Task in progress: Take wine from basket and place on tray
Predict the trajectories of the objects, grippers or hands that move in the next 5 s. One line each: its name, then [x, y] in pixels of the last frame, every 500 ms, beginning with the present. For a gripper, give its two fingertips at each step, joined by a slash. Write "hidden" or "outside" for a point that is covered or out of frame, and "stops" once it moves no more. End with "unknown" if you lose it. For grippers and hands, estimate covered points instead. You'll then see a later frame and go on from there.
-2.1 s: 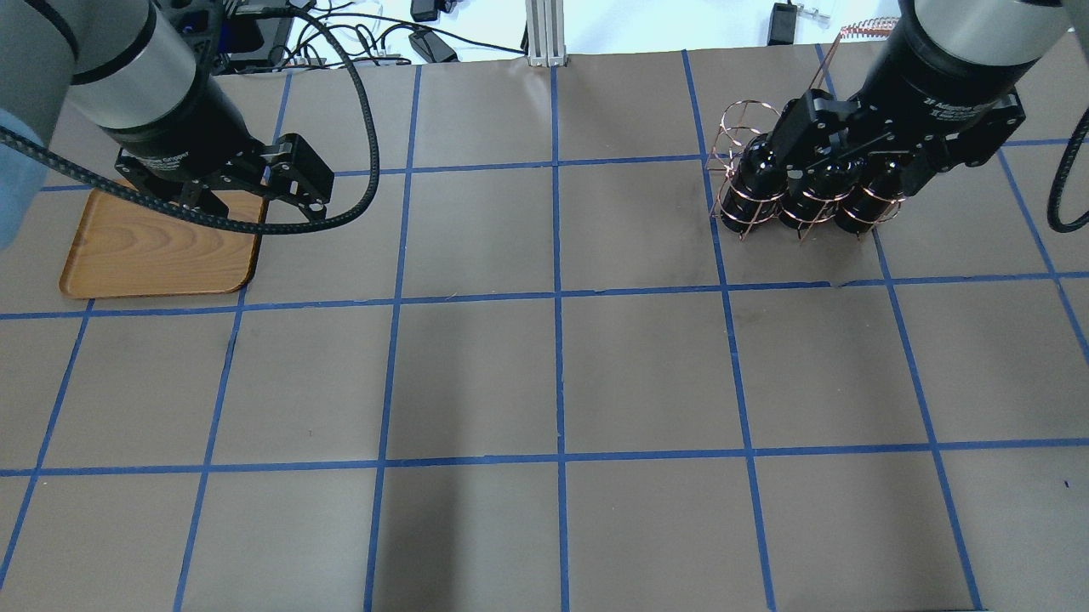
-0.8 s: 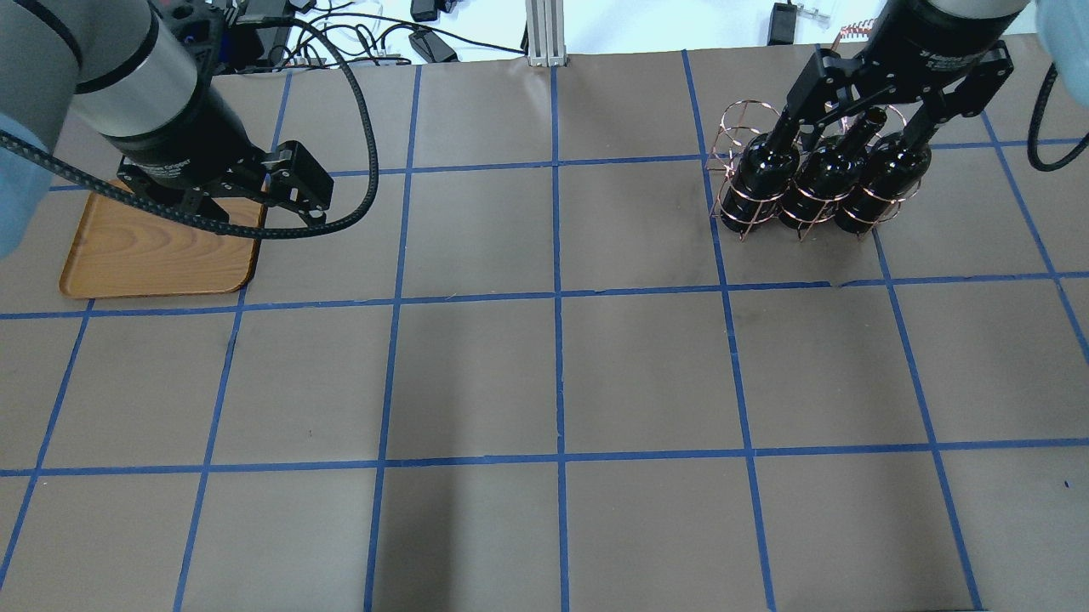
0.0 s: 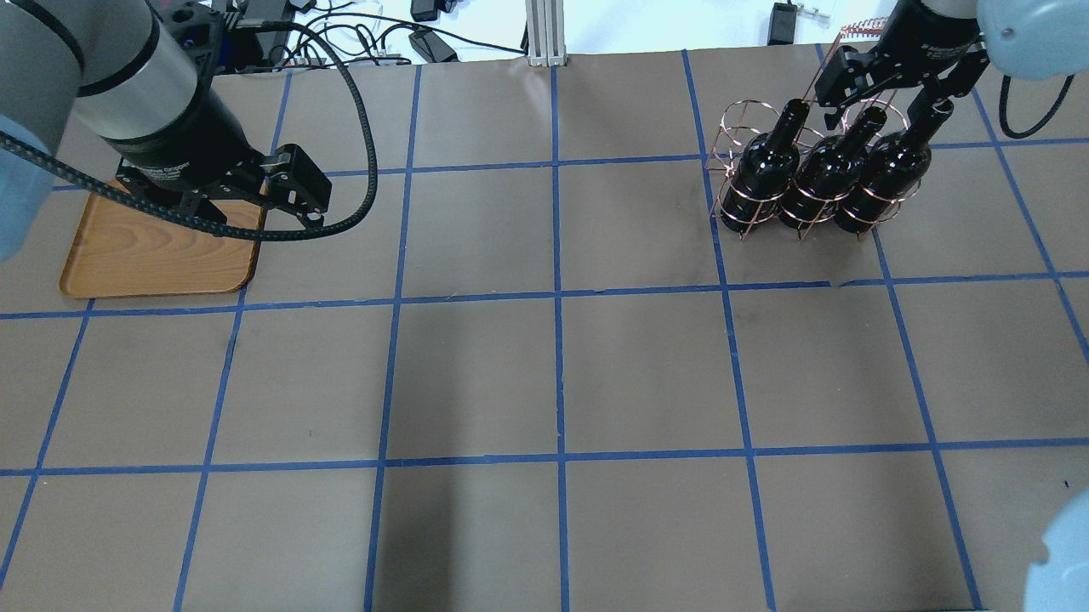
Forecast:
dark wine bottle: [830, 172] [830, 172] [831, 170] [834, 164] [836, 168] [837, 193] [839, 218] [726, 285] [603, 342] [512, 373] [463, 393]
robot's left gripper: [226, 228]/[315, 228] [225, 231]/[315, 230] [223, 231]/[312, 230] [222, 231]/[311, 230] [222, 231]/[312, 230] [219, 230]/[309, 230] [211, 229]/[301, 228] [194, 228]/[284, 224] [192, 230]/[283, 226] [177, 228]/[266, 226] [111, 226]/[198, 226]
robot's right gripper: [835, 119]/[914, 114] [827, 128]/[901, 123] [832, 131]/[888, 128] [850, 129]/[876, 127] [870, 94]/[899, 93] [907, 78]/[940, 77] [885, 145]/[921, 147] [732, 230]/[766, 234] [595, 296]/[626, 302] [490, 335]/[519, 343] [429, 366]/[457, 375]

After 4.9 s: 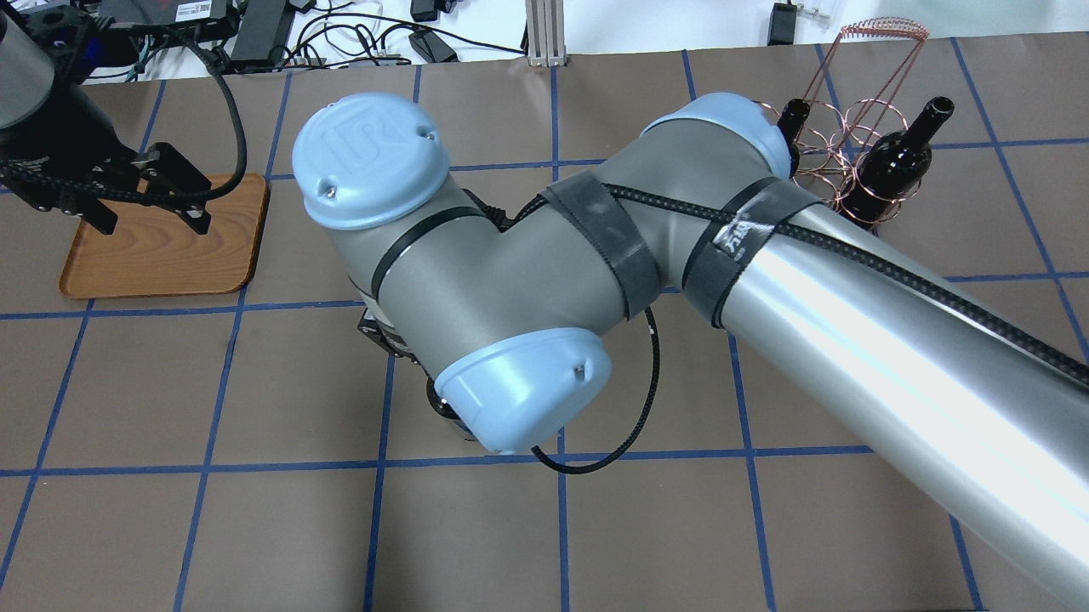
dark wine bottle: [463, 393] hidden hidden hidden hidden [427, 401] stops
robot's left gripper: [115, 226]/[202, 225] [106, 228]/[193, 227] [107, 228]/[194, 227] [113, 228]/[197, 230] [114, 227]/[198, 228] [126, 222]/[212, 224] [224, 243]/[314, 242] [318, 312]/[406, 313] [339, 357]/[423, 360] [351, 384]/[431, 386] [363, 397]/[439, 398]
robot's right gripper: [436, 366]/[464, 375] [402, 367]/[430, 376] [397, 374]/[426, 383] [394, 363]/[441, 378] [381, 328]/[465, 352] [523, 249]/[616, 267] [724, 178]/[826, 180] [772, 162]/[877, 162] stops

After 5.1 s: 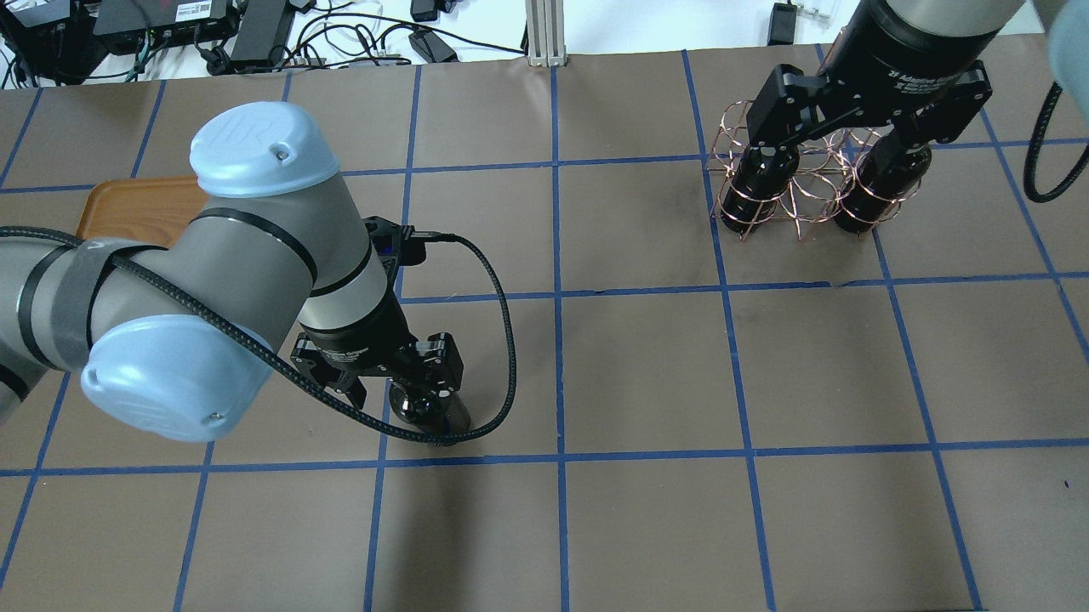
dark wine bottle: [427, 401] [427, 401] [427, 401] [427, 401] [427, 401] [427, 401] [427, 401] [422, 395] [398, 358] [337, 283] [239, 219]
robot's left gripper: [364, 400]/[438, 401] [371, 408]/[428, 408] [389, 397]/[415, 397] [401, 389]/[403, 389] [373, 389]/[431, 384] [362, 380]/[439, 372] [381, 385]/[426, 381] [388, 389]/[416, 386] [365, 346]/[395, 342] [287, 250]/[316, 248] [167, 184]/[195, 184]

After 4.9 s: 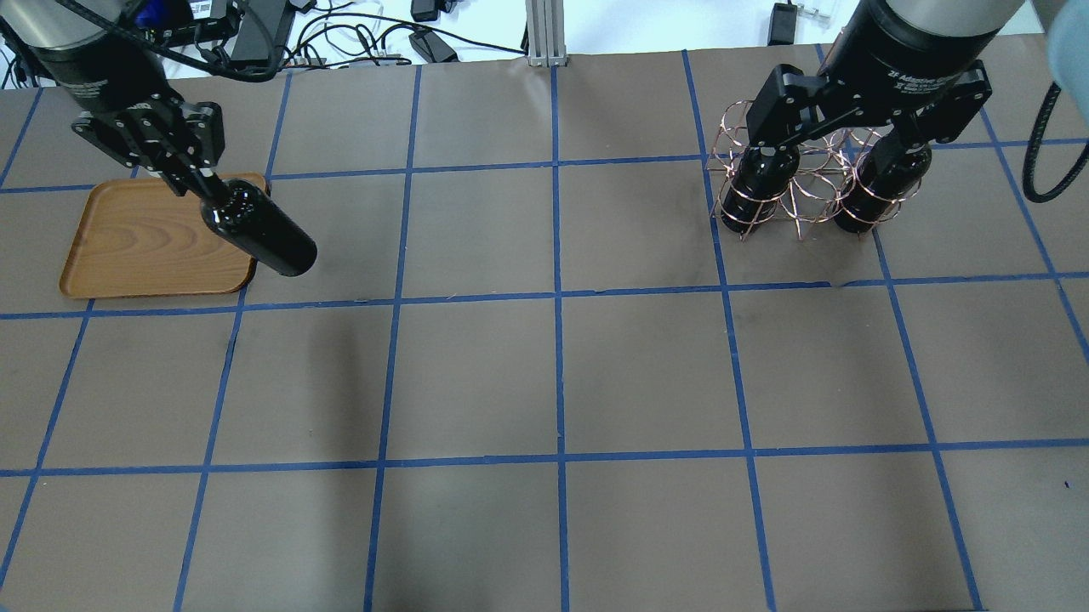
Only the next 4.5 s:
dark wine bottle: [252, 223] [159, 197] [118, 181] [119, 188] [121, 192] [122, 191] [122, 186] stops
robot's left gripper: [184, 190]/[212, 189] [79, 161]/[105, 163] [38, 147]/[64, 152] [45, 156]/[69, 160] [46, 161]/[70, 164] [47, 159]/[71, 162] [42, 156]/[79, 162] [29, 148]/[85, 156] [17, 145]/[91, 148] [101, 135]/[186, 131]
robot's right gripper: [771, 165]/[875, 164] [769, 147]/[873, 146] stops

